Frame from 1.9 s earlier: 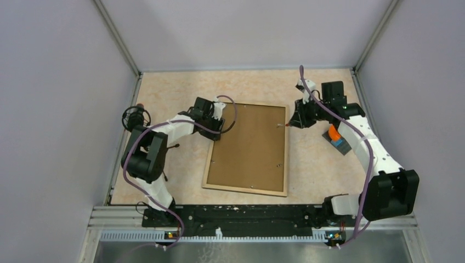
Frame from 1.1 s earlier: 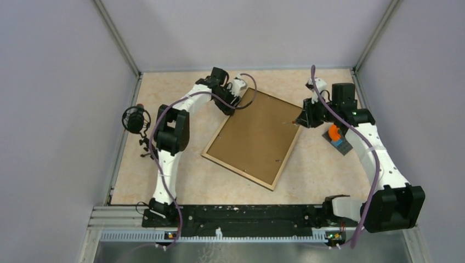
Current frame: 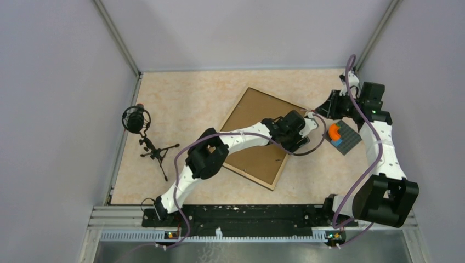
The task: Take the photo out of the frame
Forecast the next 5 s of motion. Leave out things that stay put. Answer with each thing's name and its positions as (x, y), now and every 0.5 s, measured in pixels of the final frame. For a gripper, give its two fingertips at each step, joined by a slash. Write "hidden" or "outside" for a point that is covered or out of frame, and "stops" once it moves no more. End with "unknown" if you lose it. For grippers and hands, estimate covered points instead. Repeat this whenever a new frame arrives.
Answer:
wooden picture frame: (258, 135) (252, 136) (246, 142) (251, 150) (254, 152) (254, 152) (254, 152) (254, 152) (254, 152) (253, 151) (251, 144)
red-handled screwdriver: (316, 111) (314, 111) (311, 113) (311, 120) (312, 130) (309, 138) (307, 139) (305, 137) (303, 135) (300, 131) (298, 125)
robot's left gripper: (288, 139)/(296, 151) (288, 148)/(291, 153) (258, 167)/(257, 172) (258, 186)/(256, 191) (251, 182)/(244, 195) (250, 181)/(244, 196) (251, 181)/(245, 195) (251, 181)/(246, 195) (251, 181)/(246, 195) (251, 180)/(245, 194) (241, 170)/(236, 184)
robot's right gripper: (316, 110)/(319, 110) (316, 110)/(319, 110) (314, 112)/(316, 111) (312, 116)/(315, 116) (311, 129)/(313, 128) (307, 139)/(310, 138) (307, 138)/(309, 137) (305, 135)/(308, 133) (303, 134)/(305, 133) (301, 138)/(304, 136) (298, 123)/(300, 122)

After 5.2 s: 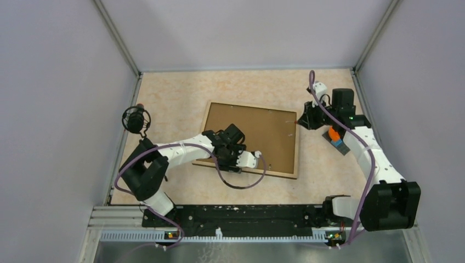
wooden picture frame: (249, 138) (251, 133) (251, 133) (251, 133) (252, 133) (263, 128) (261, 135) (258, 140) stops
red-handled screwdriver: (297, 122) (309, 116) (325, 105) (326, 103) (327, 103) (325, 104) (319, 109) (309, 125) (300, 144) (301, 151) (302, 153)
robot's left gripper: (231, 155)/(228, 169) (236, 116)/(243, 135) (285, 134)/(296, 152) (286, 137)/(301, 150) (294, 149)/(299, 157) (285, 164)/(286, 172) (258, 177)/(256, 183) (247, 183)/(243, 191) (247, 178)/(240, 197) (248, 159)/(248, 180) (251, 172)/(248, 191)
robot's right gripper: (299, 121)/(301, 120) (309, 115)/(312, 115) (326, 104)/(329, 104) (328, 102)/(331, 103) (329, 102)/(332, 102) (328, 104)/(330, 104) (323, 106)/(326, 106) (304, 123)/(307, 122) (300, 144)/(302, 142) (301, 152)/(303, 150) (301, 153)/(303, 150)

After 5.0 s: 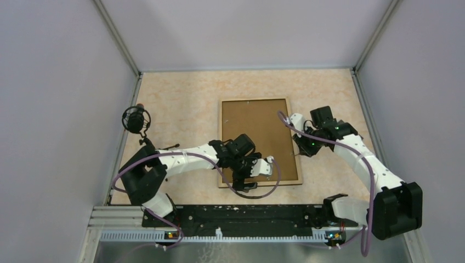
red-handled screwdriver: (302, 153) (299, 148) (300, 148) (300, 148) (299, 150) (299, 150) (298, 149) (297, 148) (295, 147) stops
robot's right gripper: (301, 152)/(303, 150) (300, 147)/(302, 144) (300, 148)/(302, 145) (301, 147)/(303, 145) (300, 150)/(302, 148) (299, 150)/(301, 147) (298, 150)/(300, 147) (297, 150)/(298, 147) (293, 146)/(294, 143) stops

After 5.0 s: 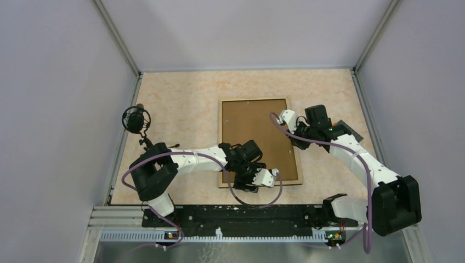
wooden picture frame: (257, 142) (257, 142) (256, 140) (250, 133) (249, 133) (249, 134) (250, 142) (250, 149) stops
red-handled screwdriver: (294, 145) (293, 148) (293, 149) (296, 139) (294, 126) (295, 122) (293, 125) stops
robot's left gripper: (252, 178)/(247, 192) (252, 178)/(247, 192) (250, 179)/(247, 188) (232, 167)/(229, 179) (254, 159)/(252, 176) (266, 178)/(263, 188) (261, 195)/(256, 205) (256, 175)/(252, 189) (257, 182)/(253, 196) stops
robot's right gripper: (292, 143)/(294, 141) (291, 147)/(292, 144) (291, 150)/(292, 147) (295, 134)/(297, 133) (294, 122)/(297, 121) (294, 118)/(296, 117) (294, 121)/(296, 119) (291, 126)/(293, 124) (291, 127)/(293, 126) (289, 127)/(291, 125) (289, 123)/(292, 121)

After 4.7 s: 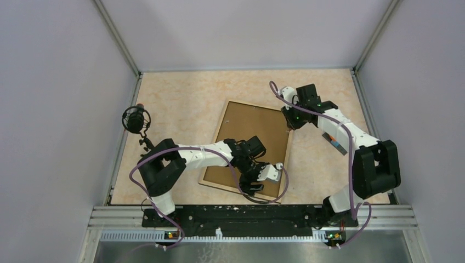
red-handled screwdriver: (291, 127) (290, 125) (287, 126) (285, 127) (286, 126) (289, 123) (288, 122) (286, 123) (290, 118) (298, 119) (303, 122)
robot's left gripper: (258, 183)/(253, 196) (258, 183)/(254, 196) (258, 183)/(253, 196) (258, 184)/(253, 197) (258, 184)/(253, 197) (258, 184)/(253, 197) (258, 184)/(253, 197) (258, 184)/(253, 197) (258, 179)/(253, 195) (226, 127)/(236, 138) (210, 132)/(219, 136)
robot's right gripper: (289, 125)/(291, 123) (289, 121)/(291, 120) (285, 121)/(287, 119) (284, 121)/(286, 119) (282, 125)/(284, 123) (287, 120)/(290, 118) (286, 119)/(288, 117) (284, 120)/(286, 118) (282, 119)/(285, 117) (300, 114)/(303, 113) (302, 117)/(304, 116)

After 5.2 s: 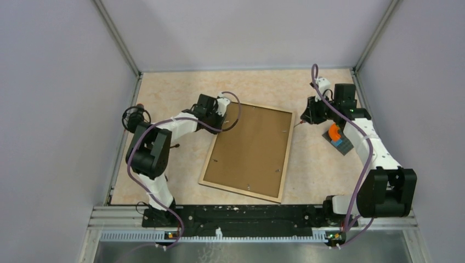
wooden picture frame: (249, 150) (254, 140) (254, 139) (254, 139) (255, 139) (249, 142) (247, 151) stops
red-handled screwdriver: (303, 121) (303, 121) (314, 118) (317, 116) (318, 116) (315, 116) (306, 120) (293, 126) (295, 129) (294, 131) (292, 134)
robot's left gripper: (218, 129)/(221, 131) (224, 108)/(232, 116) (267, 129)/(274, 142) (283, 143)/(290, 154) (289, 150)/(292, 157) (273, 164)/(272, 171) (256, 183)/(252, 190) (254, 188)/(249, 194) stops
robot's right gripper: (302, 117)/(305, 116) (303, 117)/(305, 116) (315, 112)/(318, 112) (318, 111)/(321, 110) (319, 111)/(321, 110) (317, 111)/(319, 110) (307, 115)/(309, 114) (291, 122)/(293, 120) (292, 126)/(294, 124) (291, 130)/(293, 128) (289, 131)/(291, 129)

